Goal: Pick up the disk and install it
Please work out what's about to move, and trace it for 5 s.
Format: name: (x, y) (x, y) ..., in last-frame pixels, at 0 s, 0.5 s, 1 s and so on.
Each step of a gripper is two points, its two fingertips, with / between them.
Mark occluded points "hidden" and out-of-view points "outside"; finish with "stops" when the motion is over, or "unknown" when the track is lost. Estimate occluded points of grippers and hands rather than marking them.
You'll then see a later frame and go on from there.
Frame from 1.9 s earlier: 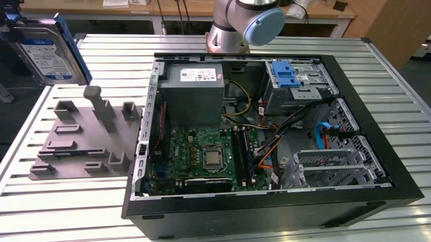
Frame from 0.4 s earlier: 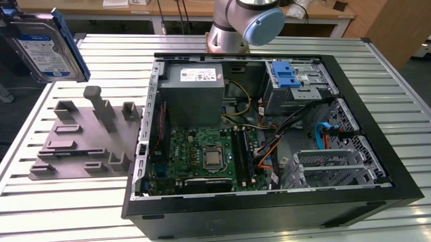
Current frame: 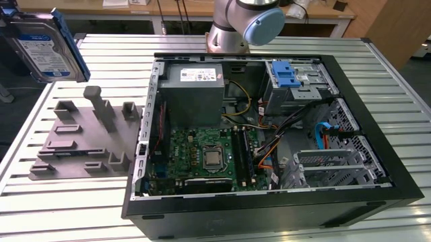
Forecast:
hard drive in blue caddy: (45, 48) (43, 44) (41, 41) (39, 38) (37, 36) (36, 34) (34, 31) (33, 29) (32, 28) (31, 26) (30, 25)
gripper: (17, 30)/(10, 38) (15, 27)/(8, 35) (13, 23)/(5, 31) (11, 20)/(3, 28) (8, 17)/(0, 25) (7, 14)/outside (5, 11)/outside (3, 9)/outside (2, 7)/outside (1, 5)/outside outside

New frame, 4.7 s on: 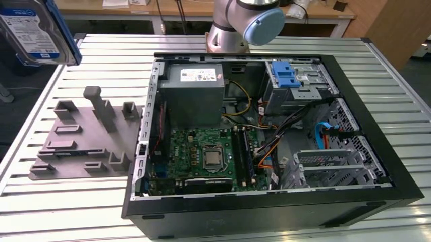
hard drive in blue caddy: (30, 26) (29, 24) (29, 22) (28, 22) (27, 21) (27, 20) (26, 19) (25, 17) (24, 16) (23, 14) (22, 12)
gripper: (0, 4)/outside outside outside outside outside outside outside outside outside outside outside

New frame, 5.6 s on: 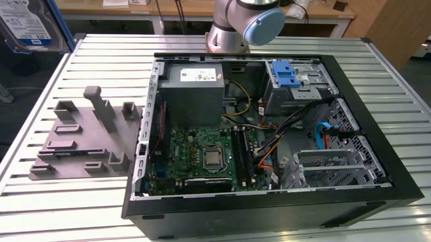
hard drive in blue caddy: (20, 9) (17, 6) (14, 3) (14, 3) (13, 4) (13, 5) (14, 5) (14, 5) (15, 5) stops

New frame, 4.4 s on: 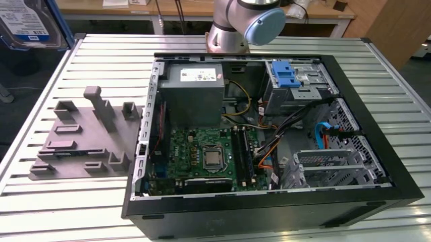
hard drive in blue caddy: (16, 5) (18, 5) (19, 5) (21, 5) (24, 5) (26, 5) (28, 5) (31, 5) (33, 5) (35, 5) (38, 5)

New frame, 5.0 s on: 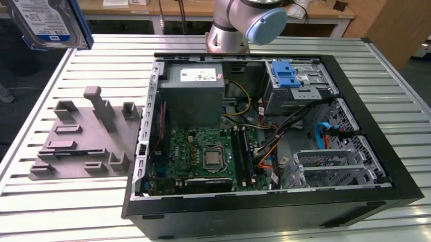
hard drive in blue caddy: (38, 5) (41, 5) (43, 5) (46, 5) (48, 5) (51, 5) (53, 5) (56, 5) (58, 5) (60, 5) (63, 5)

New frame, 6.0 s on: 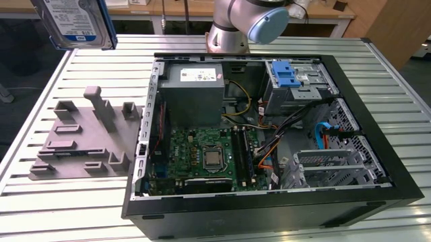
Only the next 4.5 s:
hard drive in blue caddy: (67, 5) (71, 5) (74, 5) (77, 6) (81, 6) (85, 7) (89, 8) (91, 9) stops

